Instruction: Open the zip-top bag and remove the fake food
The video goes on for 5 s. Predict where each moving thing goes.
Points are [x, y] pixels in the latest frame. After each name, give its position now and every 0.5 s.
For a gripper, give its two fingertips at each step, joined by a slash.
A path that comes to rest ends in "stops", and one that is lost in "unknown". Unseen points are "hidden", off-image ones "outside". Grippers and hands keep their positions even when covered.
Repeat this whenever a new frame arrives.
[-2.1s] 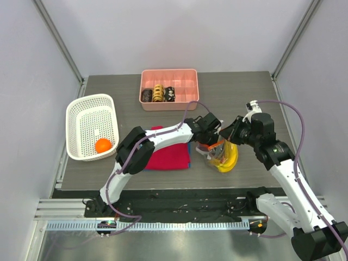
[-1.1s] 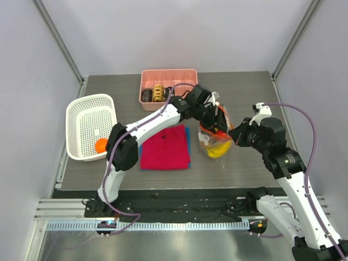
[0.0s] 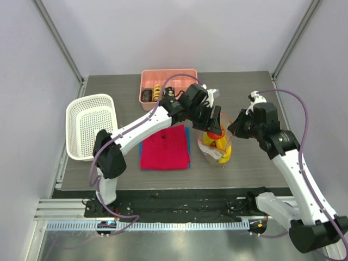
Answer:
clear zip-top bag: [215, 141] [219, 139] [219, 139] [219, 139] [219, 139] [220, 139] [220, 140] [220, 141] [219, 143] [220, 150] [220, 152]
red fake apple: [216, 132] [200, 109] [105, 116] [104, 129] [107, 133] stops
yellow oval fake fruit: [209, 139] [216, 135] [216, 135] [216, 135] [216, 135] [216, 135] [216, 135] [216, 136] [216, 139] [214, 153] [213, 155]
robot's left gripper: [210, 131]/[220, 133] [194, 111]/[203, 109] [96, 118]/[106, 110] [99, 136]/[109, 130] [104, 124]/[116, 116] [210, 118]/[211, 118] [225, 125]/[225, 125] [221, 130]/[221, 130] [223, 131]/[223, 131] [220, 142]/[220, 142] [217, 148]/[227, 151]

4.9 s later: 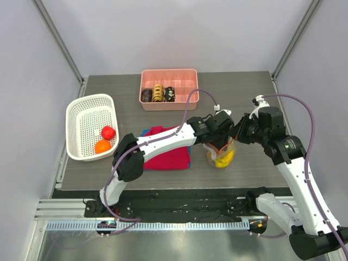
clear zip-top bag: [220, 152] [220, 155] [221, 158] [221, 158] [221, 159] [222, 158] [220, 153] [220, 145] [222, 140] [225, 140] [226, 143]
yellow fake banana bunch: [223, 154] [227, 158] [229, 161] [229, 162] [229, 162] [229, 160] [226, 152] [218, 144] [216, 139] [219, 141] [226, 148]
red fake grapes: hidden hidden hidden hidden hidden hidden hidden hidden [204, 142] [202, 150] [207, 157]
yellow oval fake fruit: [213, 155] hidden hidden hidden hidden hidden hidden hidden [210, 145] [213, 149] [214, 154]
robot's left gripper: [217, 147]/[226, 149] [216, 160]/[224, 166] [221, 163]/[227, 169] [217, 166]/[223, 173] [218, 165]/[225, 171] [216, 168]/[219, 171] [220, 164]/[220, 164] [227, 144]/[227, 144] [226, 133]/[226, 133] [224, 137]/[225, 136] [234, 144]/[234, 144]
robot's right gripper: [229, 133]/[229, 133] [229, 135]/[229, 135] [229, 137]/[229, 137] [229, 138]/[229, 138] [229, 134]/[229, 134] [228, 139]/[228, 139] [231, 138]/[231, 138] [232, 138]/[232, 138] [233, 135]/[233, 135] [241, 130]/[241, 130] [235, 125]/[235, 125]

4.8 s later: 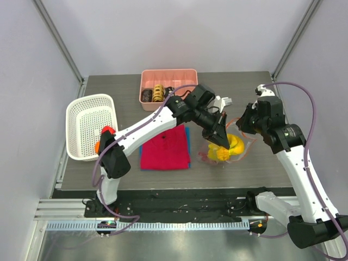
clear zip-top bag: [227, 142] [225, 144] [222, 145] [220, 146] [219, 146] [220, 146] [222, 146] [226, 146] [237, 143] [226, 147] [224, 146]
yellow fake banana bunch: [226, 147] [227, 150] [153, 123] [88, 107] [88, 113] [96, 114] stops
red fake grapes: [207, 157] [206, 156] [208, 156] [210, 157] [210, 157] [211, 157] [211, 157] [216, 148] [233, 144] [222, 145] [220, 150]
yellow oval fake fruit: [214, 154] hidden hidden [216, 146] [216, 146] [217, 147] [220, 148] [227, 148] [247, 146] [232, 151] [230, 149]
robot's left gripper: [228, 147]/[228, 147] [227, 150]/[227, 150] [175, 106]/[175, 106] [103, 116]/[103, 116] [102, 111]/[102, 110] [103, 108]/[111, 103] [136, 99]/[143, 95] [226, 125]/[228, 126] [232, 125]/[234, 125] [229, 136]/[230, 136] [226, 137]/[228, 137]
robot's right gripper: [239, 123]/[239, 123] [235, 131]/[235, 131] [233, 135]/[233, 135] [226, 136]/[226, 136] [224, 136]/[224, 136] [225, 135]/[225, 135] [229, 133]/[229, 133] [237, 130]/[237, 130] [242, 125]/[242, 125] [236, 128]/[236, 128] [232, 128]/[232, 128]

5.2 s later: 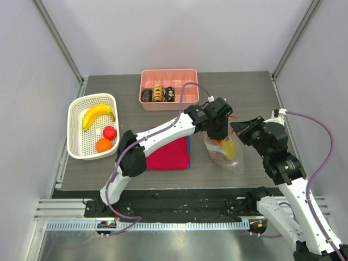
clear zip-top bag: [224, 146] [225, 143] [224, 145] [220, 146] [220, 146] [219, 141] [220, 133] [220, 126] [222, 121] [224, 136] [221, 140]
red fake grapes: [220, 152] [221, 150] [218, 148] [215, 147] [215, 145] [219, 144] [221, 135] [224, 127] [224, 125] [228, 139] [221, 136]
yellow oval fake fruit: [229, 148] [231, 145] [230, 145] [227, 147] [226, 148] [229, 155] [224, 149] [227, 142] [230, 138] [232, 152] [227, 155]
robot's left gripper: [223, 140]/[228, 140] [223, 138]/[228, 139] [214, 148]/[223, 149] [208, 143]/[219, 145] [212, 143]/[214, 143] [220, 141]/[220, 141] [228, 132]/[229, 132] [229, 122]/[229, 121] [231, 114]/[231, 114] [229, 133]/[230, 132] [224, 132]/[225, 132]
robot's right gripper: [232, 124]/[232, 124] [233, 118]/[233, 118] [230, 124]/[230, 124] [229, 127]/[229, 127] [230, 132]/[230, 132] [229, 135]/[229, 135] [229, 136]/[229, 136] [232, 121]/[232, 121] [221, 125]/[221, 125] [239, 126]/[239, 126] [232, 127]/[232, 127]

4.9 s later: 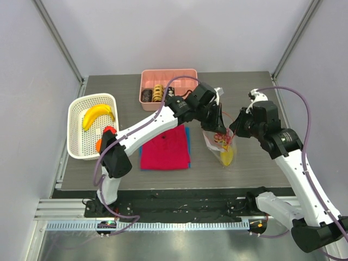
clear zip-top bag: [221, 140] [225, 137] [223, 136] [220, 138] [219, 138] [220, 137] [223, 137] [222, 137] [220, 136] [212, 134] [213, 135]
red fake grapes: [222, 138] [218, 123] [135, 96] [102, 116] [104, 122] hidden [104, 123] stops
yellow oval fake fruit: [227, 156] [227, 155] [227, 155] [226, 157] [224, 157] [224, 156] [228, 152] [227, 153] [227, 149] [215, 143] [218, 144]
robot's left gripper: [225, 132]/[225, 132] [219, 115]/[219, 115] [127, 72]/[127, 72] [98, 112]/[98, 112] [93, 124]/[99, 116] [169, 98]/[175, 94] [222, 112]/[223, 112] [229, 121]/[230, 121] [222, 124]/[224, 124] [217, 128]/[222, 127] [216, 134]/[220, 133]
robot's right gripper: [232, 127]/[232, 127] [238, 129]/[238, 129] [235, 129]/[235, 129] [229, 130]/[229, 130] [230, 130]/[230, 130] [232, 128]/[232, 128] [236, 125]/[236, 125] [233, 124]/[233, 124] [230, 118]/[230, 118] [223, 113]/[223, 113] [220, 110]/[220, 110]

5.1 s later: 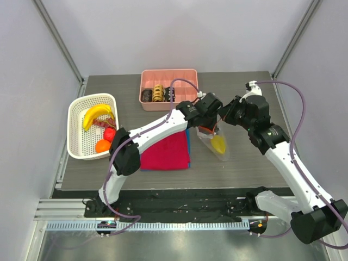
clear zip-top bag: [214, 136] [207, 134] [214, 130] [217, 129] [210, 131] [208, 127] [222, 130] [210, 139] [211, 144] [216, 147] [218, 149]
yellow oval fake fruit: [219, 145] [207, 146] [217, 141] [223, 136] [213, 139] [207, 135] [231, 138] [216, 150] [220, 152] [226, 152] [229, 154]
robot's left gripper: [215, 134]/[218, 134] [212, 129]/[215, 129] [216, 136]/[217, 136] [217, 138]/[218, 138] [208, 134]/[214, 134] [213, 129]/[215, 130] [217, 132]/[224, 133] [208, 146]/[218, 145] [207, 151]/[220, 150] [214, 149]/[220, 148] [216, 151]/[224, 149]
robot's right gripper: [220, 111]/[220, 111] [219, 112]/[219, 112] [223, 105]/[223, 105] [224, 106]/[224, 106] [223, 111]/[223, 111] [221, 108]/[221, 108] [226, 110]/[226, 110] [216, 119]/[216, 119] [217, 126]/[217, 126] [216, 128]/[216, 128] [213, 131]/[217, 133]

